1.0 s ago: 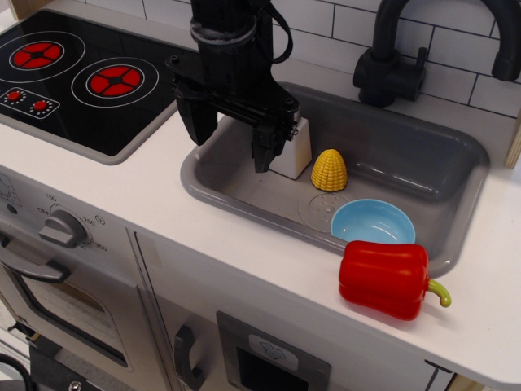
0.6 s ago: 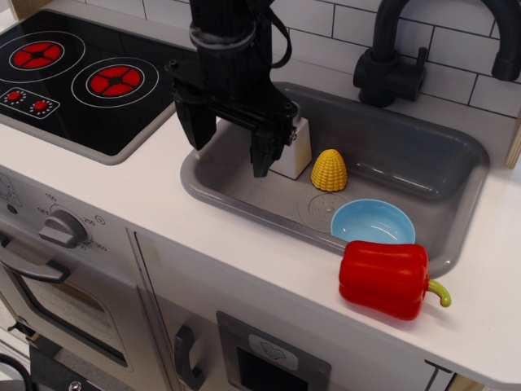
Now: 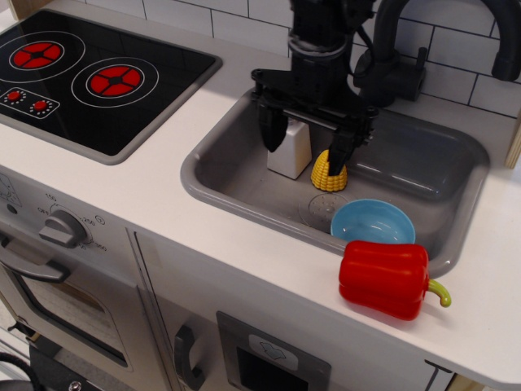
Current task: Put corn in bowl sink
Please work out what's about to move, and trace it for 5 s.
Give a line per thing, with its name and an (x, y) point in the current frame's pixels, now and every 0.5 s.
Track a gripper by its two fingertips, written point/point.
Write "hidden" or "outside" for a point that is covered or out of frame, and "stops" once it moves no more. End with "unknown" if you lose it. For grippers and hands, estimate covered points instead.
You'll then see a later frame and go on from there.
yellow toy corn: (329, 171) (329, 171) (329, 171) (335, 172) (347, 174) (354, 177) (360, 166) (356, 187) (360, 214) (362, 228) (362, 237)
black robot gripper: (272, 151)/(334, 174) (304, 143)/(365, 161) (323, 147)/(381, 167) (317, 167)/(371, 189) (325, 177)/(371, 194) (331, 182)/(371, 195) (335, 173)/(378, 186) (328, 193)/(374, 209) (332, 220)/(379, 238) (338, 228)/(399, 244) (337, 226)/(403, 244)

